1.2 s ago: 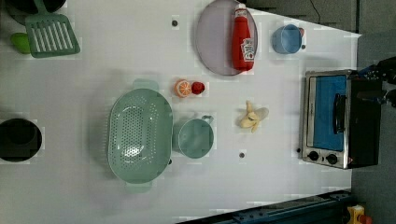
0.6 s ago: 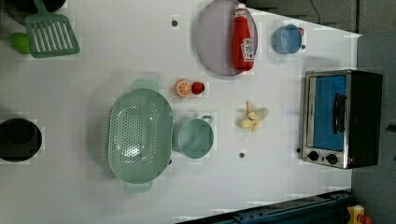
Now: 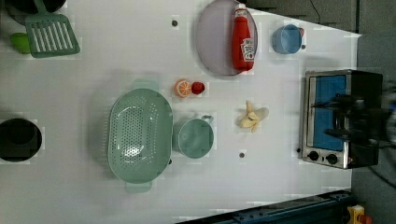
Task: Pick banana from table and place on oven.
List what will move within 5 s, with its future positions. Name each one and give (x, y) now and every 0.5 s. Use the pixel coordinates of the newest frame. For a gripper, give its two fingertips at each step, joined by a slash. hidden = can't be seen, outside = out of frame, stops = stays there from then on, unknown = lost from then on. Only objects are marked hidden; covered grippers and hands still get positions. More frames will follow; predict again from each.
peeled toy banana: (253, 117) (253, 117) (254, 120) (254, 119) (272, 112) (333, 96) (377, 92) (385, 110) (388, 122) (381, 120) (375, 117)
black robot gripper: (312, 106)/(324, 132) (276, 111)/(289, 133) (245, 119)/(257, 136) (242, 121)/(254, 131) (257, 115)/(270, 125) (319, 99)/(332, 110) (365, 94)/(379, 107) (376, 111)/(387, 122) (380, 122)/(392, 132) (378, 117)/(392, 134) (380, 107)/(393, 136)

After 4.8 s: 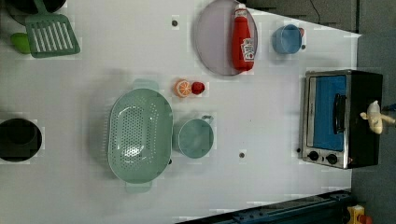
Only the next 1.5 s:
black robot gripper: (382, 109)/(394, 137) (377, 104)/(390, 135) (373, 99)/(385, 133) (369, 95)/(381, 131)

